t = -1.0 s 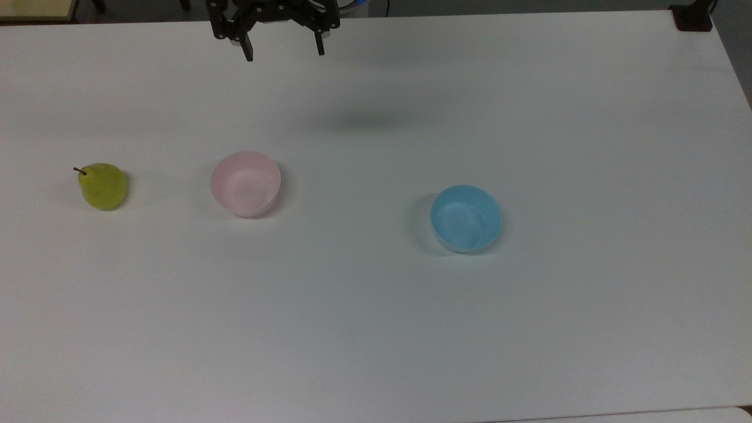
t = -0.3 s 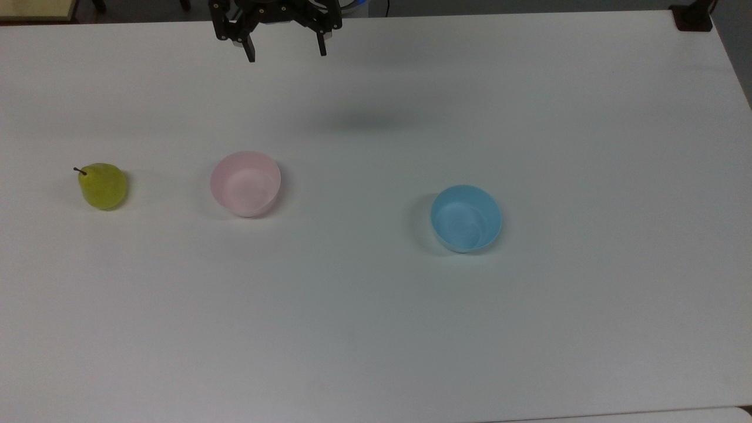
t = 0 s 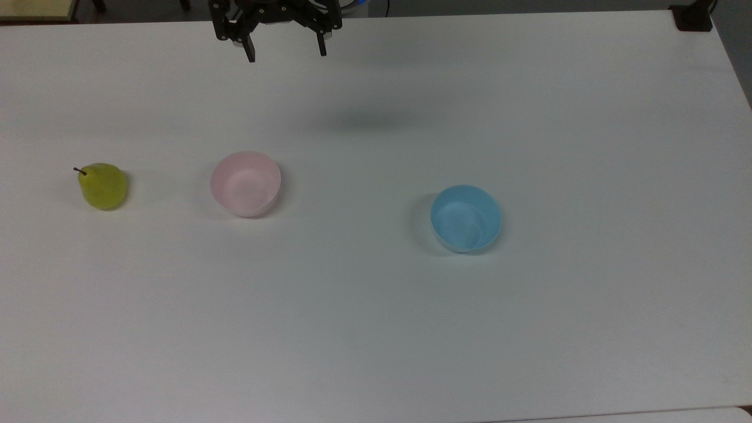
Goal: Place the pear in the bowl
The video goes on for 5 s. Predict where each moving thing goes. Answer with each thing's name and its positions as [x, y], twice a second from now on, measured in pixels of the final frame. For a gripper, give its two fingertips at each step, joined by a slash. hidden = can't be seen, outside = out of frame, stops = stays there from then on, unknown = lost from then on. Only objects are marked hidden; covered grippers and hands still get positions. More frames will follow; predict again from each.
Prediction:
green pear: [103, 187] [103, 187] [103, 187] [103, 187] [103, 187] [104, 186] [101, 176] [110, 150] [155, 125] [229, 151] [246, 172]
gripper: [255, 58]/[319, 52] [254, 58]/[318, 52] [175, 52]/[240, 43] [70, 96]/[136, 98] [56, 148]/[116, 151] [72, 177]/[128, 180] [87, 183]/[120, 184] [74, 140]/[111, 141] [128, 121]/[169, 120] [211, 147]/[248, 144] [227, 172]/[260, 169]

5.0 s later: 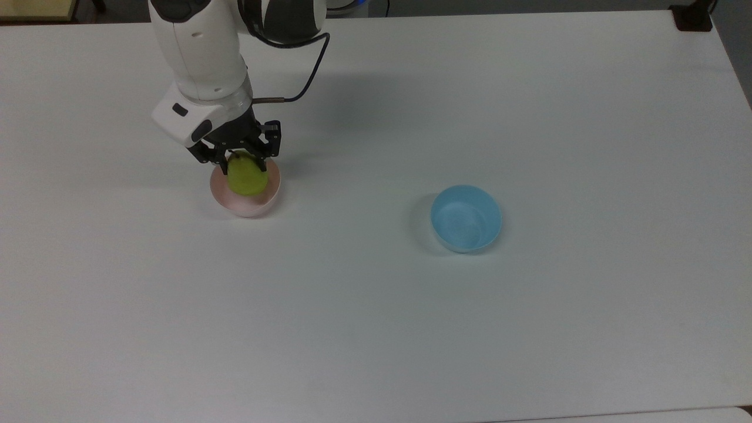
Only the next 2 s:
gripper: [228, 173]/[261, 170] [229, 183]/[262, 180] [212, 176]/[266, 171] [191, 85]/[255, 80] [233, 48]/[297, 41]

